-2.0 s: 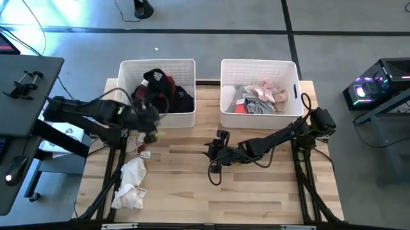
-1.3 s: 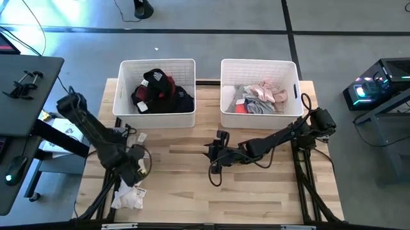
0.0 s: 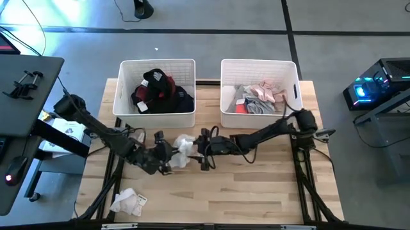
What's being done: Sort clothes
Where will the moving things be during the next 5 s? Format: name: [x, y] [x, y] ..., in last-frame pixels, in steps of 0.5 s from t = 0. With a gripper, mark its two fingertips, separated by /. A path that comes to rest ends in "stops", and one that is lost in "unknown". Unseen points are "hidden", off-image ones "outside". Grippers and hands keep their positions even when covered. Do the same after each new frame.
white cloth: [183, 151] [186, 149] [209, 122] [228, 102] [234, 96] stops
pink and maroon socks: [136, 145] [136, 145] [136, 145] [136, 145] [136, 145] [136, 145] [136, 145] [136, 145] [155, 149] [179, 153] [184, 154]
robot's left gripper: [180, 150]/[180, 150] [186, 147]/[187, 152] [173, 139]/[175, 147] [175, 141]/[177, 148] [175, 141]/[177, 148] [181, 152]/[182, 160] [144, 148]/[149, 153] [143, 150]/[147, 152] [177, 164]/[177, 165] [188, 157]/[188, 158] [188, 156]/[188, 156]
robot's right gripper: [188, 156]/[189, 145] [185, 153]/[186, 151] [211, 122]/[211, 122] [253, 81]/[253, 80] [251, 86]/[255, 82] [225, 115]/[227, 107] [216, 156]/[215, 147] [216, 155]/[215, 147] [215, 158]/[213, 150] [198, 162]/[197, 154] [188, 151]/[188, 145]

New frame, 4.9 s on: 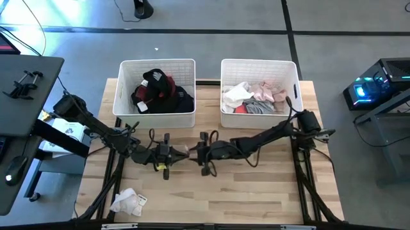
pink and maroon socks: [184, 154] [184, 154] [193, 144] [222, 111] [250, 94] [257, 98] stops
robot's left gripper: [188, 156]/[188, 156] [188, 156]/[188, 156] [184, 145]/[186, 151] [182, 144]/[184, 149] [182, 144]/[184, 150] [182, 144]/[184, 150] [182, 144]/[184, 150] [183, 144]/[185, 150] [182, 157]/[181, 164] [144, 180]/[145, 184] [130, 195]/[131, 199]
robot's right gripper: [187, 158]/[187, 151] [187, 156]/[186, 150] [189, 155]/[189, 155] [226, 106]/[226, 106] [257, 83]/[258, 83] [257, 91]/[258, 90] [250, 93]/[255, 88] [223, 119]/[225, 111] [211, 150]/[212, 142] [211, 147]/[213, 140] [208, 144]/[209, 137]

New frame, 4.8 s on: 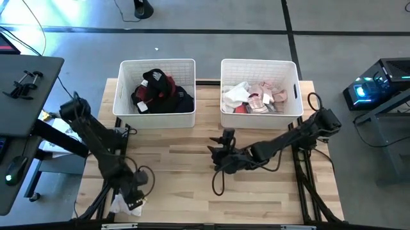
pale lilac garment with tag: [128, 202] [137, 199] [163, 185] [204, 160] [205, 150] [205, 140] [221, 112] [253, 70] [258, 80] [261, 85] [261, 86]
robot's left gripper: [132, 194]/[133, 198] [131, 200]/[131, 200] [175, 173]/[175, 173] [203, 160]/[203, 160] [199, 158]/[199, 159] [175, 143]/[176, 148] [171, 145]/[173, 150] [172, 145]/[173, 149] [172, 144]/[174, 148] [193, 158]/[194, 161] [186, 124]/[186, 125]
robot's right gripper: [208, 145]/[210, 138] [207, 145]/[209, 138] [210, 147]/[212, 140] [208, 155]/[209, 148] [197, 160]/[197, 154] [200, 146]/[200, 146] [224, 103]/[224, 103] [257, 65]/[257, 65] [266, 78]/[270, 75] [265, 116]/[266, 111] [277, 142]/[274, 137]

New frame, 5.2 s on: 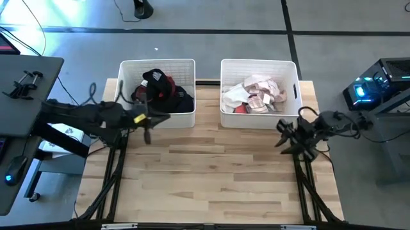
robot's left gripper: [172, 115]/[172, 116] [164, 123]/[164, 123] [168, 139]/[168, 139] [167, 135]/[167, 135] [167, 136]/[167, 136] [167, 136]/[167, 136] [166, 142]/[166, 142] [160, 140]/[160, 140] [160, 139]/[160, 139] [161, 132]/[161, 132] [161, 131]/[161, 131]
robot's right gripper: [280, 152]/[275, 147] [264, 154]/[261, 148] [254, 151]/[252, 145] [253, 146]/[252, 141] [256, 134]/[256, 131] [258, 137]/[257, 133] [255, 133]/[255, 130] [255, 133]/[255, 130] [255, 133]/[255, 130] [255, 130]/[256, 127] [255, 136]/[255, 132]

